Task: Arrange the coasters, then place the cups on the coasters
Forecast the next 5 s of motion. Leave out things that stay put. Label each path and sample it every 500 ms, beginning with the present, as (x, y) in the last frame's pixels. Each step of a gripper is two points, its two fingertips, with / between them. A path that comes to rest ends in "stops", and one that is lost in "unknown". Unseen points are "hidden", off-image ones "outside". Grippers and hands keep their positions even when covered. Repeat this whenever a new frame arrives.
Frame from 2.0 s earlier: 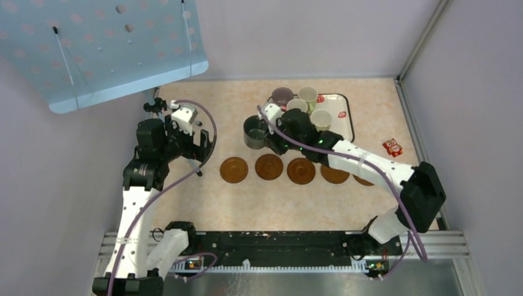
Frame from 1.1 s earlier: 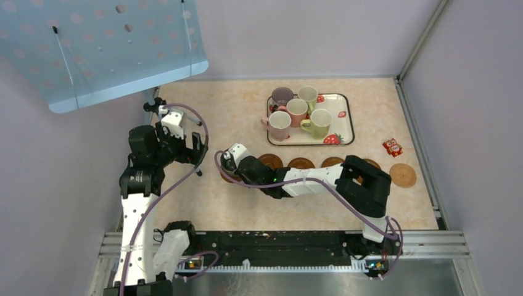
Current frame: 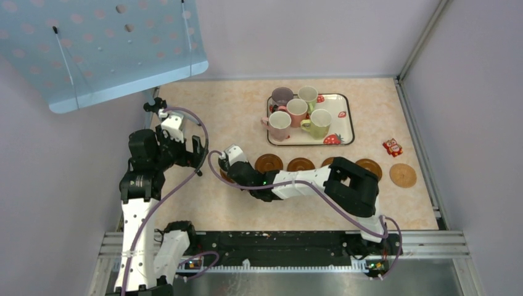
robot's right gripper: (238, 175)/(241, 173) (234, 180)/(244, 172) (234, 163)/(249, 152) (267, 136)/(282, 129) (302, 126)/(319, 126) (312, 97)/(328, 93) (313, 105)/(324, 100) (310, 107)/(320, 102) (312, 109)/(319, 105) (313, 105)/(319, 102) (314, 107)/(316, 106)

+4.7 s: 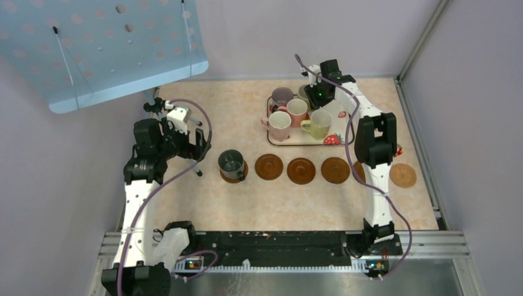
light green mug: (308, 97) (307, 95) (311, 87) (314, 82) (293, 113) (271, 150) (270, 158) stops
robot's left gripper: (189, 137)/(210, 144) (189, 136)/(210, 144) (188, 135)/(210, 143) (190, 136)/(211, 144) (191, 139)/(212, 147) (190, 142)/(212, 150) (190, 144)/(212, 152) (189, 144)/(211, 152) stops
robot's right gripper: (312, 108)/(317, 104) (315, 106)/(316, 105) (319, 97)/(320, 96) (323, 88)/(325, 87) (292, 147)/(293, 146) (277, 163)/(279, 162) (278, 168)/(280, 167) (278, 170)/(280, 169) (277, 170)/(279, 168) (274, 171)/(280, 168) (269, 176)/(283, 168)

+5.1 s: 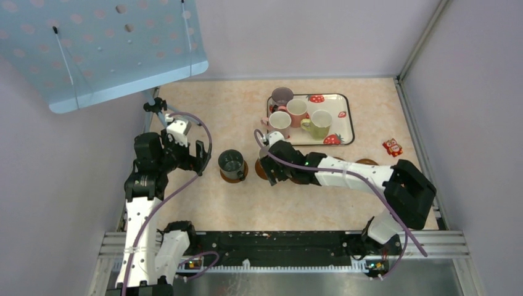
robot's right gripper: (269, 175)/(285, 165) (286, 143)/(305, 135) (310, 141)/(326, 137) (313, 139)/(329, 133) (309, 134)/(324, 126) (311, 128)/(326, 119) (310, 122)/(326, 115) (307, 119)/(327, 119) (305, 118)/(324, 120) (314, 127)/(328, 127) (315, 126)/(324, 124)

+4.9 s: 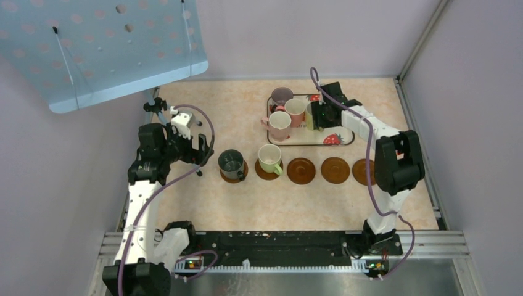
yellow-green mug: (315, 116) (315, 115) (312, 127) (306, 142) (305, 156) (304, 162) stops
robot's left gripper: (192, 143)/(213, 150) (192, 142)/(213, 150) (193, 142)/(213, 150) (195, 141)/(215, 150) (195, 141)/(215, 150) (195, 141)/(215, 150) (195, 141)/(215, 150) (195, 142)/(215, 150) (195, 142)/(215, 150) (209, 142)/(225, 154) (243, 119)/(252, 134)
robot's right gripper: (315, 126)/(327, 125) (318, 126)/(321, 125) (323, 134)/(325, 133) (309, 169)/(311, 167) (312, 171)/(315, 170) (311, 174)/(314, 172) (309, 174)/(312, 172) (310, 175)/(313, 173) (303, 180)/(318, 170) (295, 164)/(312, 149) (303, 129)/(320, 122)

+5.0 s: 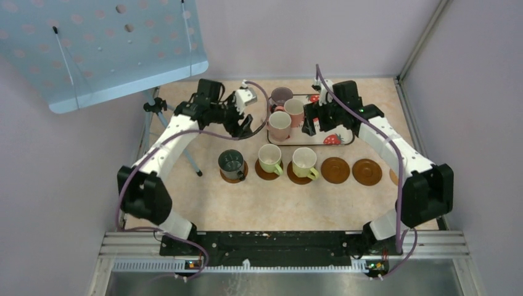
pale pink mug: (279, 125) (279, 125) (280, 125) (288, 126) (299, 127) (305, 127) (307, 127) (307, 127) (305, 125) (304, 126) (308, 125)
robot's left gripper: (244, 119)/(252, 134) (259, 110)/(263, 126) (270, 115)/(274, 131) (277, 125)/(280, 134) (289, 129)/(293, 137) (297, 130)/(304, 142) (295, 124)/(304, 139) (289, 118)/(294, 127) (283, 120)/(287, 127) (294, 131)/(297, 137) (297, 133)/(302, 139)
robot's right gripper: (303, 129)/(320, 123) (306, 132)/(315, 128) (310, 131)/(319, 128) (315, 132)/(323, 130) (319, 136)/(328, 134) (323, 137)/(331, 136) (320, 143)/(327, 143) (317, 138)/(323, 138) (315, 129)/(321, 129) (314, 122)/(320, 122) (314, 116)/(320, 116)

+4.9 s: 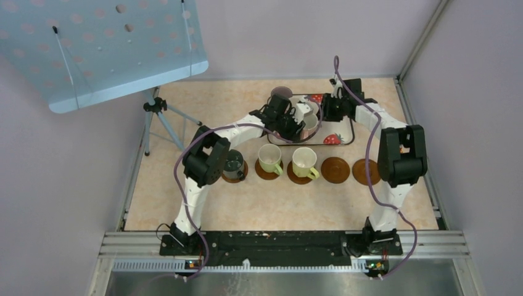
pale pink mug: (306, 125) (314, 124) (313, 124) (313, 123) (313, 122) (313, 119) (313, 119) (313, 117) (312, 116) (318, 116) (330, 119)
robot's left gripper: (296, 134)/(300, 140) (303, 130)/(310, 138) (300, 130)/(307, 138) (302, 131)/(307, 139) (305, 131)/(310, 139) (308, 129)/(315, 139) (300, 116)/(309, 128) (257, 99)/(271, 112) (238, 107)/(254, 119) stops
robot's right gripper: (314, 119)/(320, 119) (315, 110)/(321, 110) (328, 108)/(340, 108) (332, 137)/(335, 137) (324, 129)/(327, 129) (323, 119)/(327, 119) (326, 117)/(342, 113) (314, 126)/(328, 120) (315, 128)/(322, 124) (319, 126)/(321, 126) (342, 132)/(344, 132)

